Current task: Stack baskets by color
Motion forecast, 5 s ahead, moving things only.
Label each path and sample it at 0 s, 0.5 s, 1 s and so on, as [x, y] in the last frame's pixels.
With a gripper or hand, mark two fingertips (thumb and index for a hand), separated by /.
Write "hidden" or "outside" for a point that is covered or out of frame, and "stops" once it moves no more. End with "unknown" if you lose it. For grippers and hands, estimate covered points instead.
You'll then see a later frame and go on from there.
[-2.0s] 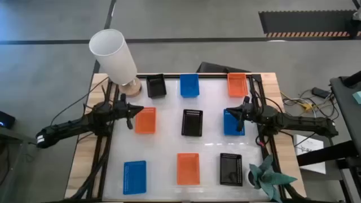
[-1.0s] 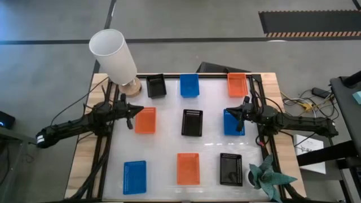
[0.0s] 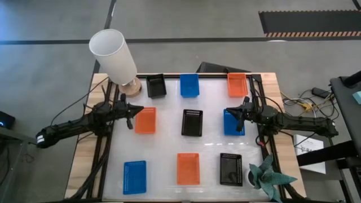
black plastic basket: [192, 123] [192, 123] [192, 123] [192, 123] [192, 123] [192, 123] [198, 125] [206, 127] [221, 146] [233, 164] [233, 167]
robot's right gripper: [225, 111]/[225, 111] [225, 107]/[225, 107] [215, 105]/[215, 105] [201, 113]/[203, 109] [192, 111]/[194, 106] [190, 113]/[190, 109] [194, 112]/[194, 112] [206, 114]/[206, 114] [230, 139]/[230, 139] [233, 153]/[233, 153] [233, 156]/[233, 156]

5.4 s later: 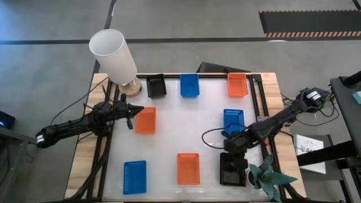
robot's right gripper: [232, 157]/[232, 157] [231, 157]/[231, 157] [233, 159]/[232, 157] [233, 160]/[233, 160] [232, 160]/[232, 157] [230, 159]/[230, 155] [228, 158]/[228, 155] [230, 156]/[229, 156] [220, 151]/[220, 151] [224, 153]/[224, 152] [225, 154]/[225, 151]

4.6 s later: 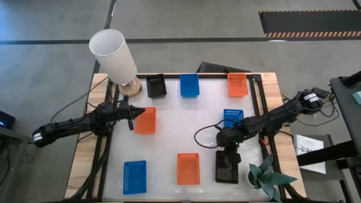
orange plastic basket: [146, 120] [146, 120] [146, 120] [146, 120] [146, 120] [146, 120] [146, 120] [146, 120] [148, 121] [157, 122] [171, 120]
robot's left gripper: [145, 111]/[145, 111] [146, 111]/[146, 111] [147, 111]/[147, 111] [147, 111]/[147, 111] [148, 109]/[148, 109] [152, 109]/[152, 109] [151, 108]/[151, 110] [150, 104]/[151, 109] [150, 111]/[150, 112] [160, 109]/[160, 109] [172, 104]/[172, 104]
robot's right gripper: [225, 153]/[224, 152] [226, 154]/[225, 151] [221, 155]/[221, 155] [215, 155]/[215, 155] [215, 150]/[215, 150] [220, 148]/[220, 148] [222, 145]/[222, 145] [222, 145]/[222, 145] [222, 145]/[222, 145] [221, 141]/[221, 141] [219, 137]/[219, 137]

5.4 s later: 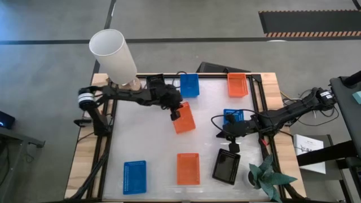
orange plastic basket: [183, 118] [188, 122] [188, 123] [188, 123] [188, 123] [189, 124] [193, 121] [214, 101] [230, 85] [236, 80] [238, 77]
human hand: outside outside outside outside outside outside outside outside [278, 201]/[281, 195] [275, 198]/[278, 193] [274, 189]/[277, 183]
robot's left gripper: [183, 105]/[183, 105] [189, 110]/[189, 110] [188, 106]/[188, 110] [177, 110]/[178, 112] [164, 113]/[164, 113] [160, 114]/[160, 114] stops
robot's right gripper: [217, 137]/[217, 137] [215, 136]/[215, 136] [210, 127]/[210, 123] [196, 122]/[197, 115] [187, 116]/[187, 109] [187, 116]/[187, 110] [191, 114]/[191, 113] [220, 81]/[220, 81] [238, 67]/[238, 67] stops

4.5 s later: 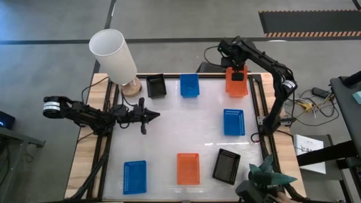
human hand: [275, 198]/[278, 193] [274, 189]/[277, 183] [273, 187]/[275, 180] [271, 185]/[273, 177] [270, 184]/[271, 176] [270, 186]/[270, 178] outside outside outside outside outside
robot's right gripper: [237, 68]/[237, 68] [238, 65]/[238, 65] [237, 68]/[237, 68] [234, 69]/[234, 68] [233, 69]/[233, 67] [232, 70]/[232, 70] [232, 69]/[233, 67] [226, 72]/[227, 71] [222, 82]/[227, 81] [223, 82]/[225, 82] [225, 78]/[225, 78]

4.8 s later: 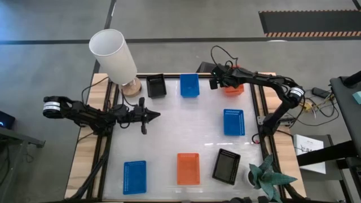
robot's left gripper: [160, 113]/[160, 113] [160, 113]/[160, 113] [160, 114]/[160, 114] [160, 114]/[160, 114] [160, 114]/[160, 114] [160, 114]/[160, 114] [160, 114]/[160, 114] [164, 114]/[164, 114] [180, 109]/[180, 109] [187, 97]/[188, 98] [187, 90]/[188, 95]
robot's right gripper: [224, 81]/[224, 81] [225, 81]/[225, 80] [224, 84]/[224, 84] [223, 87]/[225, 85] [217, 79]/[217, 79] [219, 76]/[219, 76] [224, 73]/[224, 73] [199, 81]/[199, 81] [203, 98]/[203, 98] [210, 106]/[210, 106] [210, 107]/[210, 107]

